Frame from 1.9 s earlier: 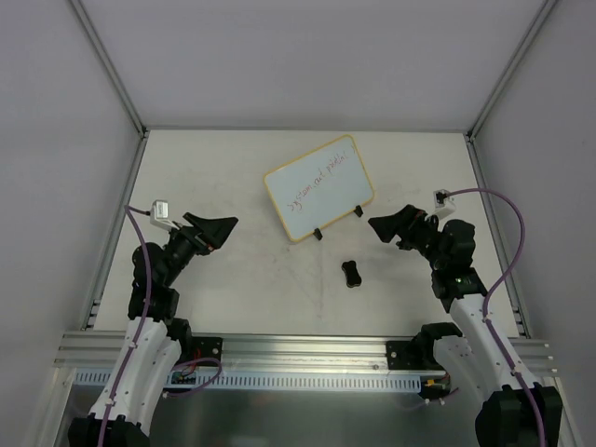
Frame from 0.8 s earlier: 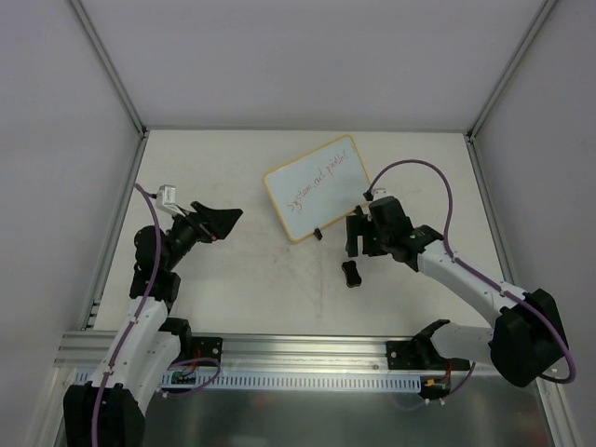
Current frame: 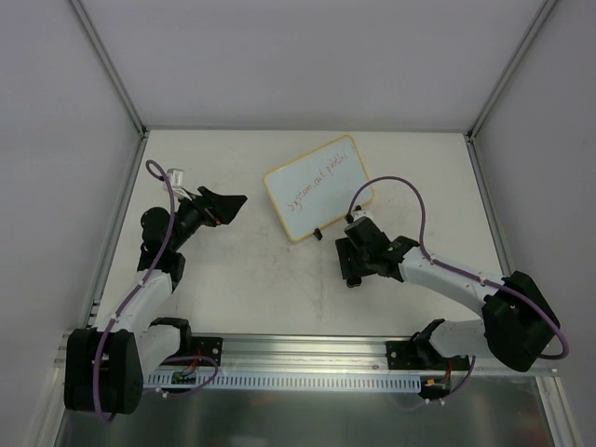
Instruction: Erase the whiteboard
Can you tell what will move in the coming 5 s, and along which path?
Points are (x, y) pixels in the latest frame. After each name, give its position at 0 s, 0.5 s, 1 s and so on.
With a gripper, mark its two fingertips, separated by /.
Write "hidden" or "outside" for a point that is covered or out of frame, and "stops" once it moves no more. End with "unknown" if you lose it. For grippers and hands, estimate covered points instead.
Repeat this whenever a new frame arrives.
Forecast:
black bone-shaped eraser: (351, 274) (351, 274) (351, 274) (341, 249) (323, 215) (312, 201) (305, 190) (301, 193) (298, 195) (295, 197) (290, 206)
left gripper: (247, 198)/(244, 196) (249, 198)/(246, 195) (255, 199)/(252, 197) (262, 194)/(259, 192) (267, 182)/(264, 179) (275, 180)/(273, 177) stops
right gripper: (359, 277)/(344, 277) (358, 275)/(345, 277) (357, 274)/(346, 277) (347, 249)/(336, 252) (329, 215)/(319, 218) (318, 201)/(308, 204) (311, 189)/(301, 192) (307, 192)/(298, 195) (304, 194)/(295, 197) (300, 197)/(291, 199) (295, 205)/(285, 208)

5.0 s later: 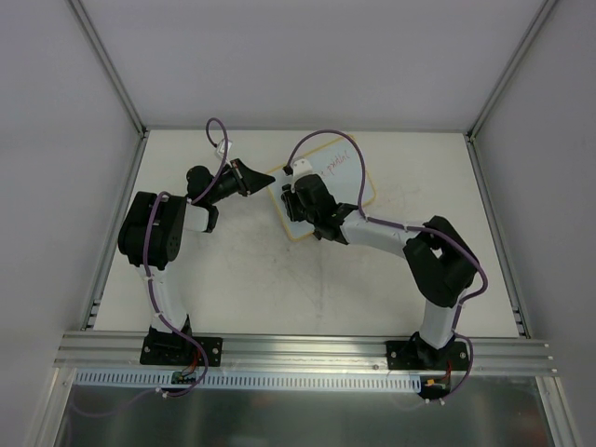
black bone-shaped eraser: (290, 206) (289, 209) (309, 205) (313, 205) (299, 212) (289, 218) (287, 217) (305, 207) (331, 198) (340, 194) (307, 199)
right gripper: (295, 205)/(285, 208) (294, 208)/(285, 211) (315, 205)/(305, 207) (318, 204)/(309, 207) (305, 211)/(295, 214) (295, 216)/(285, 220) (293, 215)/(283, 219) (311, 205)/(301, 208) (336, 196)/(327, 198) (345, 193)/(335, 195) (313, 198)/(303, 201)

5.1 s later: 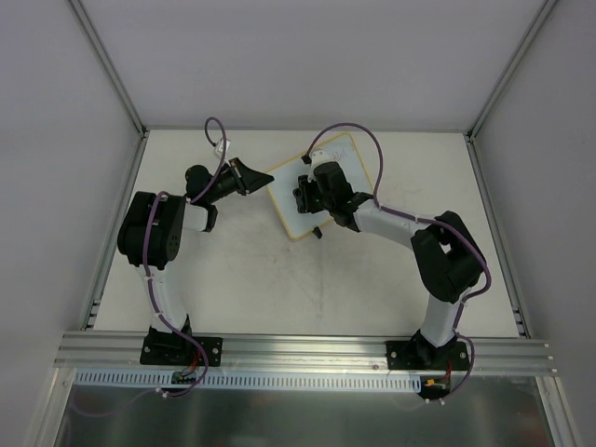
black bone-shaped eraser: (301, 200) (289, 203) (313, 194) (337, 188) (343, 190) (301, 201) (293, 199) (321, 185) (337, 178) (346, 174) (344, 173)
right gripper: (306, 199)/(297, 202) (294, 201)/(285, 204) (319, 192)/(309, 195) (343, 188)/(333, 189) (349, 189)/(339, 190) (306, 199)/(297, 202) (299, 197)/(289, 200) (327, 183)/(317, 185) (342, 177)/(333, 178) (352, 173)/(343, 174) (350, 172)/(340, 173)

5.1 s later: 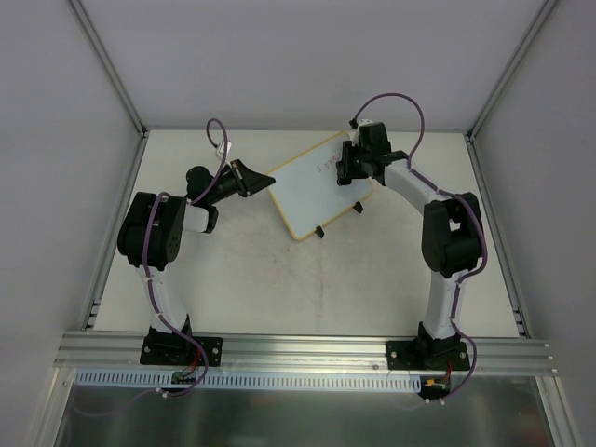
black bone-shaped eraser: (344, 173) (307, 176) (311, 174) (343, 164) (357, 162) (354, 158) (329, 160) (325, 160) (336, 153) (346, 150) (353, 163)
right gripper: (349, 171)/(340, 173) (313, 174)/(304, 177) (317, 172)/(307, 175) (348, 162)/(338, 163) (362, 161)/(352, 161) (359, 157)/(350, 158) (334, 158)/(325, 160) (331, 158)/(322, 160) (341, 152)/(332, 153) (351, 149)/(342, 150) (358, 162)/(349, 161)

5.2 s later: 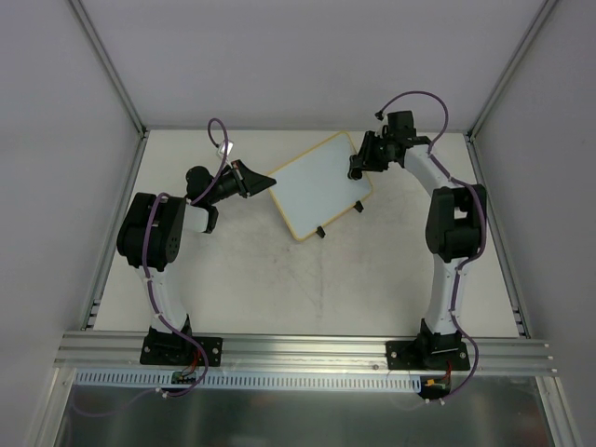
black bone-shaped eraser: (356, 168) (358, 164) (359, 157) (355, 148) (354, 150) (359, 163) (354, 156) (349, 148) (342, 147) (315, 162) (288, 179)
right gripper: (361, 167)/(352, 166) (364, 163)/(354, 162) (364, 156)/(354, 156) (361, 147)/(351, 149) (359, 149)/(349, 151) (365, 162)/(355, 164) (360, 155)/(350, 157) (355, 147)/(345, 149) (348, 146)/(338, 148) (320, 160)/(310, 163) (294, 177)/(284, 180)

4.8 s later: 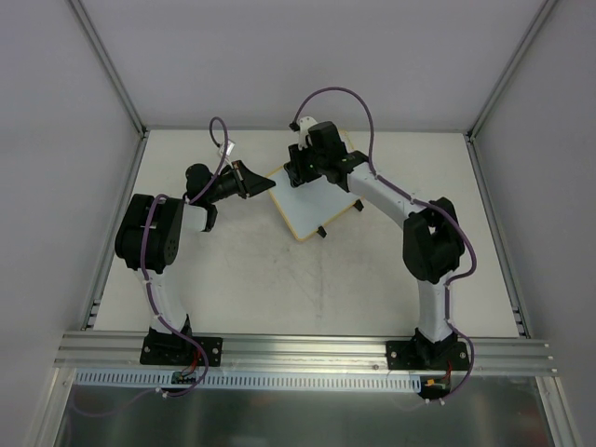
black bone-shaped eraser: (293, 175) (281, 184) (291, 214) (324, 237) (347, 268) (355, 278) stops
left gripper: (276, 184)/(274, 182) (276, 184)/(274, 182) (277, 185)/(276, 183) (278, 186)/(277, 183) (279, 186)/(277, 183) (280, 186)/(278, 183) (283, 189)/(281, 186) (284, 191)/(281, 187) (273, 191)/(270, 187) (259, 201)/(239, 184) (255, 252)/(233, 243)
right gripper: (299, 173)/(289, 176) (287, 183)/(277, 185) (296, 212)/(286, 216) (330, 235)/(320, 238) (352, 265)/(342, 269) (360, 276)/(349, 278) (364, 277)/(349, 281) (362, 274)/(346, 277) (360, 270)/(351, 263) (364, 273)/(354, 250) (369, 280)/(361, 254)

